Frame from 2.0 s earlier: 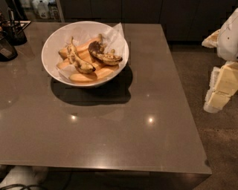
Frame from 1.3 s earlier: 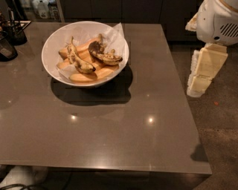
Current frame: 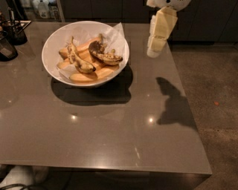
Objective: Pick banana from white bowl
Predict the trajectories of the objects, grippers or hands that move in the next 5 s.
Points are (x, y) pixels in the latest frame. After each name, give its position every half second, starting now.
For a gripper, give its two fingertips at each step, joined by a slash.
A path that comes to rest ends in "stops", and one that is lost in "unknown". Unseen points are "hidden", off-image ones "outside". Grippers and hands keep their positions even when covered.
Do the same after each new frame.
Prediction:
robot gripper: (152, 55)/(148, 4) (143, 65)/(145, 16) (133, 73)/(138, 27) (134, 72)/(140, 25) (136, 68)/(145, 20) (134, 62)/(144, 12) (133, 60)/(144, 10) (121, 56)/(131, 11) (114, 56)/(123, 14) (111, 57)/(119, 18) (109, 55)/(115, 25)

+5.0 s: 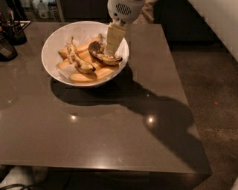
robot gripper: (109, 55)/(115, 25) (108, 53)/(111, 31) (106, 56)/(109, 34) (104, 58)/(107, 37) (102, 60)/(105, 39) (101, 61)/(104, 41) (100, 62)/(103, 43) (98, 64)/(102, 45) (98, 63)/(102, 50) (101, 62)/(104, 50) (103, 59)/(106, 47)

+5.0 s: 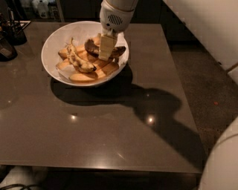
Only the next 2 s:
dark overripe banana: (104, 50) (107, 44) (109, 38) (99, 45) (90, 52)
robot gripper: (103, 59)/(106, 47) (108, 54)/(109, 41) (113, 49)/(111, 34) (102, 55)/(101, 40) (91, 62)/(91, 46)

